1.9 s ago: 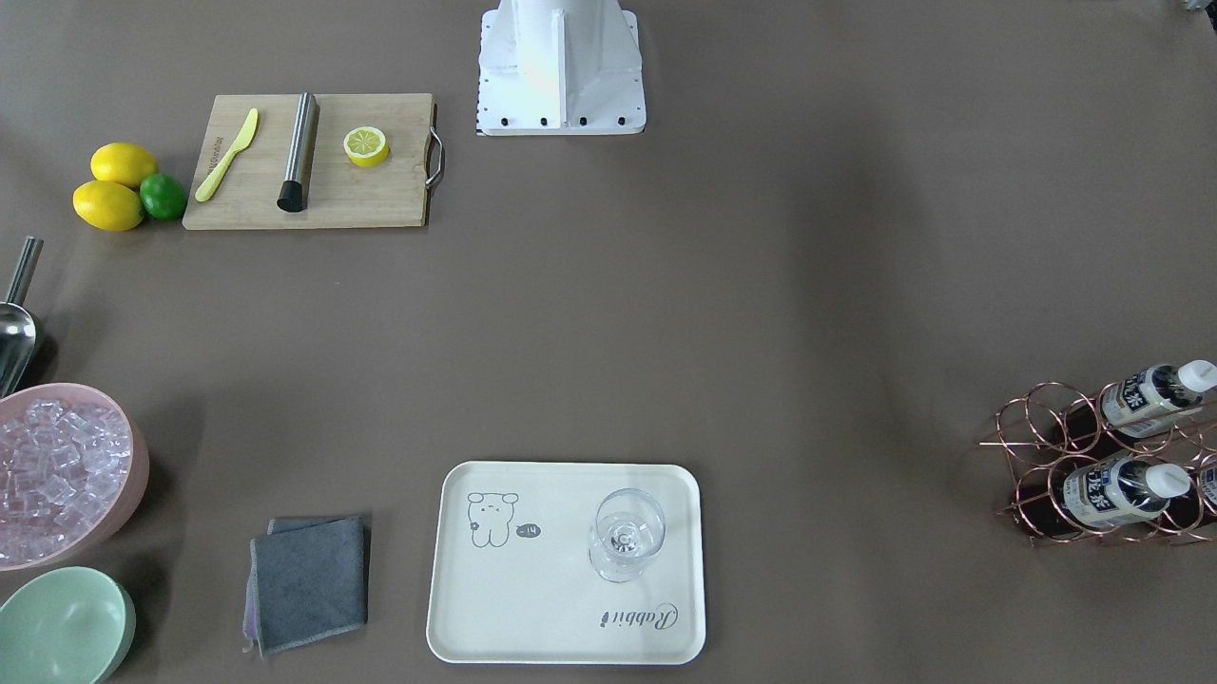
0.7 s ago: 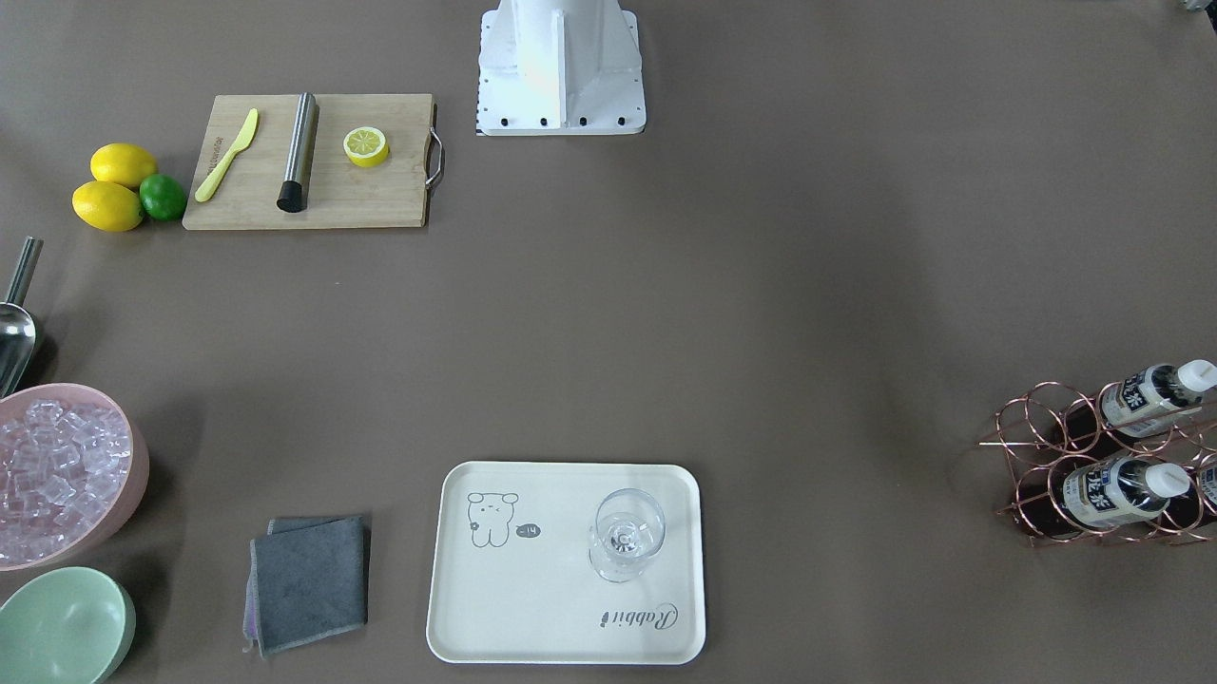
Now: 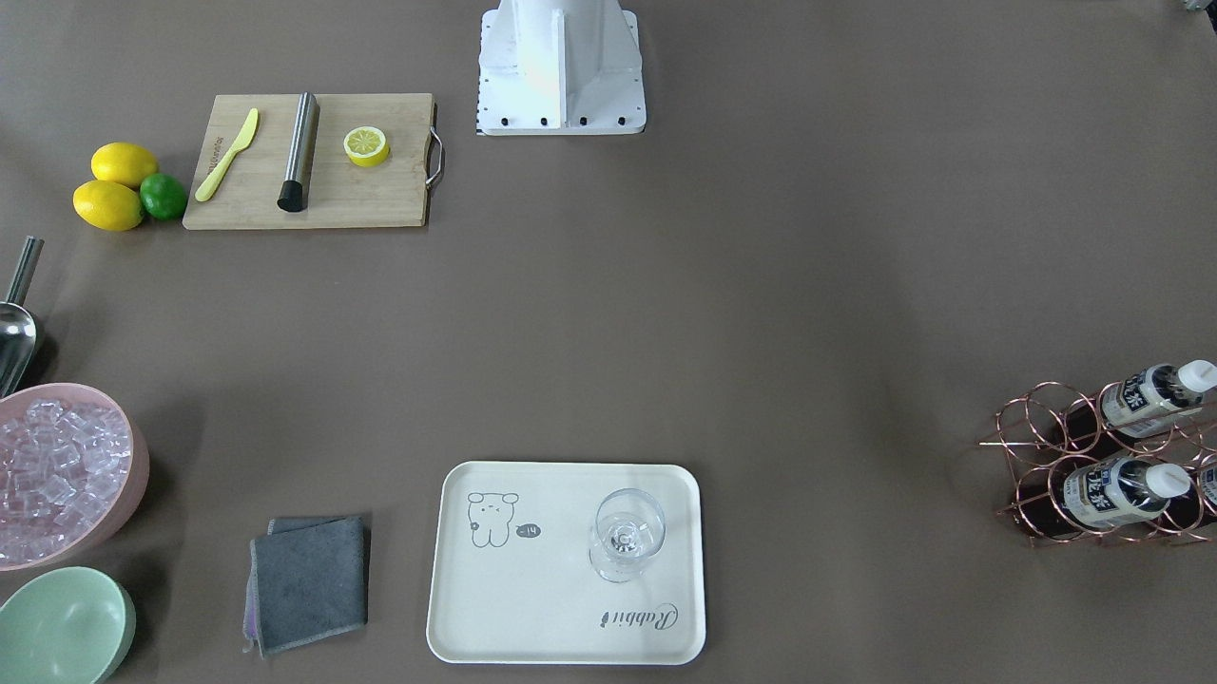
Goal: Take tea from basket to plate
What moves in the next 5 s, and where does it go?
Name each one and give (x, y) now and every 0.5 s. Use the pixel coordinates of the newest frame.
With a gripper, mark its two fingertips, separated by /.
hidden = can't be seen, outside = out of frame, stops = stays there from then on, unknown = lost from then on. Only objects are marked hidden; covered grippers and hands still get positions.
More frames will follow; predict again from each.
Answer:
copper wire basket: (1124, 462) (1124, 462) (1124, 462) (1124, 462) (1122, 458) (1113, 441) (1104, 424) (1053, 399) (899, 353) (746, 308) (640, 277)
tea bottle with white cap: (1097, 496) (1097, 496) (1097, 496) (1097, 496) (1095, 492) (1086, 476) (1077, 460) (1022, 435) (852, 391) (683, 346) (574, 315)
tea bottle with white cap: (1131, 407) (1131, 407) (1131, 407) (1131, 407) (1131, 403) (1127, 391) (1123, 378) (1073, 356) (912, 313) (751, 270) (642, 241)
tea bottle with white cap: (1209, 494) (1209, 494) (1209, 494) (1209, 494) (1209, 490) (1207, 475) (1205, 459) (1157, 435) (996, 388) (834, 340) (721, 307)
robot's left gripper: outside outside outside outside outside outside outside outside (1046, 271)/(1034, 250) (814, 229)/(806, 209) (637, 179)/(633, 161)
robot's right gripper: outside outside outside outside outside outside outside outside outside (19, 326)/outside (73, 300)/outside

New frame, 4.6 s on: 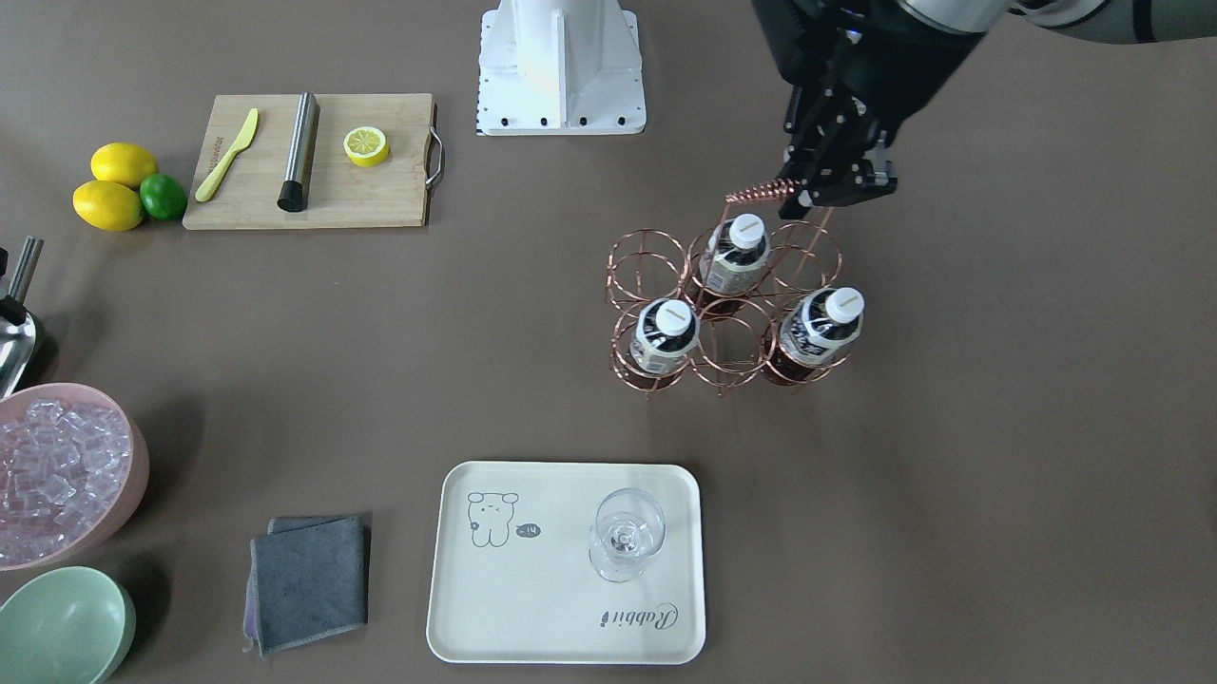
copper wire basket: (726, 302) (627, 274) (584, 257) (571, 245) (557, 234) stops
tea bottle with white cap: (662, 340) (561, 312) (517, 292) (503, 277) (489, 263) stops
tea bottle with white cap: (730, 264) (630, 237) (585, 221) (571, 209) (556, 198) stops
tea bottle with white cap: (814, 334) (708, 303) (661, 284) (644, 270) (628, 257) stops
robot's left gripper: (788, 222)/(780, 202) (620, 173)/(616, 155) (548, 139)/(545, 122) (551, 141)/(549, 124) stops
robot's right gripper: (23, 323)/outside (91, 298)/outside (278, 284)/(198, 346) (373, 273)/(297, 333) (455, 253)/(381, 307) (499, 226)/(426, 275) (517, 215)/(448, 260) (498, 206)/(430, 250) (505, 193)/(439, 237) (507, 199)/(446, 240) (506, 210)/(449, 247)

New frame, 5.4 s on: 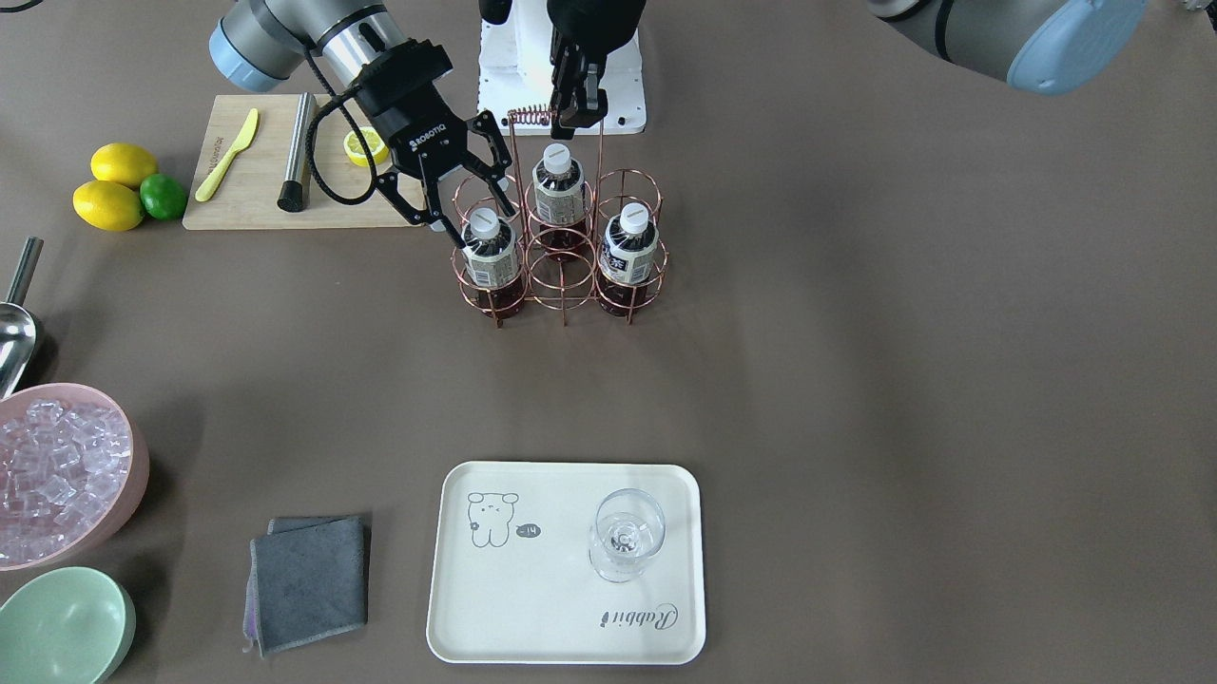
copper wire basket: (557, 234) (557, 234) (557, 235) (557, 237) (557, 237) (557, 239) (597, 267) (641, 297) (711, 331) (873, 375) (1024, 418)
tea bottle with white cap: (489, 258) (489, 247) (482, 237) (464, 230) (407, 246) (377, 285) (385, 333) (398, 383) (412, 451) (438, 563) (468, 543)
tea bottle with white cap: (557, 198) (558, 196) (558, 197) (556, 199) (555, 200) (555, 201) (595, 229) (640, 259) (712, 292) (879, 333) (1033, 374)
tea bottle with white cap: (627, 256) (627, 256) (627, 256) (627, 256) (627, 256) (627, 256) (673, 286) (724, 318) (803, 355) (974, 407) (1110, 454)
robot's left gripper: (558, 145)/(555, 128) (558, 145)/(556, 128) (560, 148)/(558, 131) (561, 149)/(559, 132) (562, 149)/(559, 133) (568, 154)/(565, 138) (599, 169)/(595, 152) (691, 198)/(684, 180) (863, 251)/(854, 232) (1097, 304)/(1083, 282) outside
robot's right gripper: (512, 224)/(473, 250) (506, 230)/(483, 246) (502, 199)/(478, 215) (466, 194)/(439, 213) (407, 208)/(378, 229) (376, 246)/(344, 267) (376, 310)/(339, 333) (405, 367)/(366, 391) (426, 506)/(386, 529) (464, 552)/(428, 571) (500, 527)/(468, 544)

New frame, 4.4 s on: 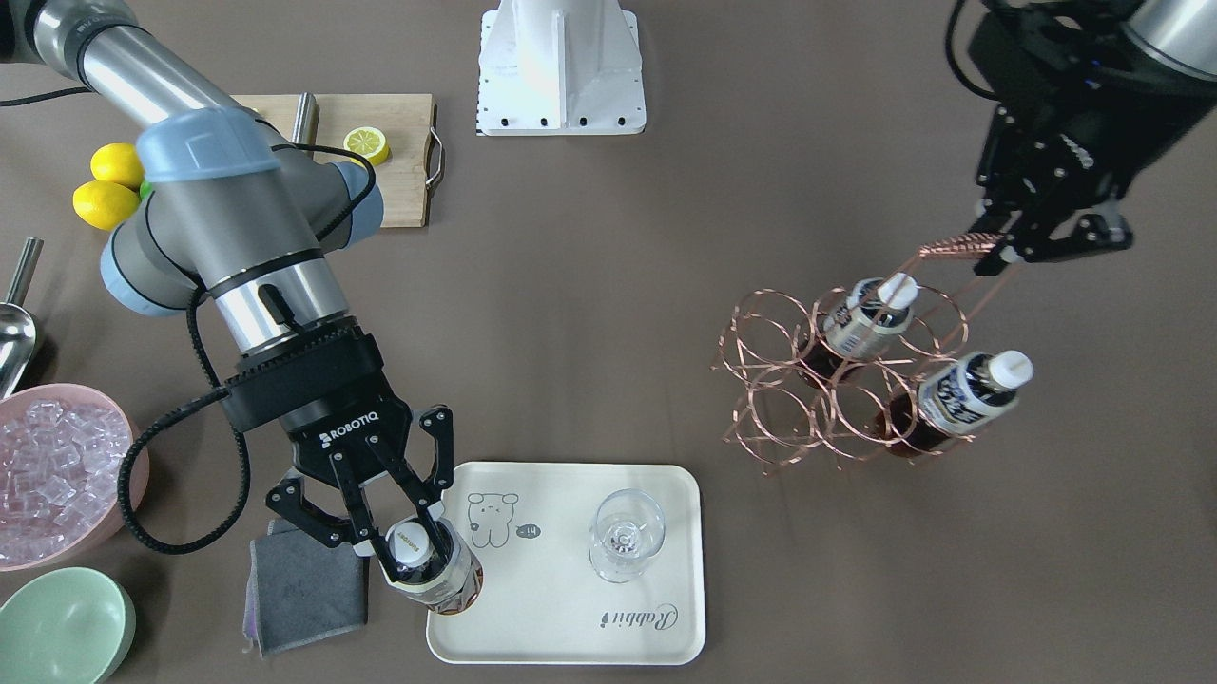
copper wire basket: (852, 369) (1003, 412) (1136, 449) (1140, 443) (1144, 437) (1148, 434) (1150, 437) (1152, 438) (1150, 435) stops
tea bottle with white cap: (434, 566) (464, 546) (491, 528) stops
tea bottle with white cap: (858, 327) (1012, 368) (1148, 404) (1155, 401) (1163, 397) (1168, 396) (1169, 398) (1168, 398) (1163, 395) stops
tea bottle with white cap: (955, 401) (1090, 447) (1210, 488) (1210, 483) (1211, 478) (1212, 477) (1213, 480) (1213, 481) (1212, 476) stops
robot's left gripper: (1062, 294)/(1049, 273) outside outside outside outside outside outside outside outside outside outside
robot's right gripper: (456, 556)/(419, 576) (498, 529)/(465, 546) (510, 518)/(478, 535) (527, 502)/(473, 530) (536, 463)/(447, 510) (451, 342)/(345, 380) (253, 321)/(157, 339) (13, 277)/outside outside outside outside

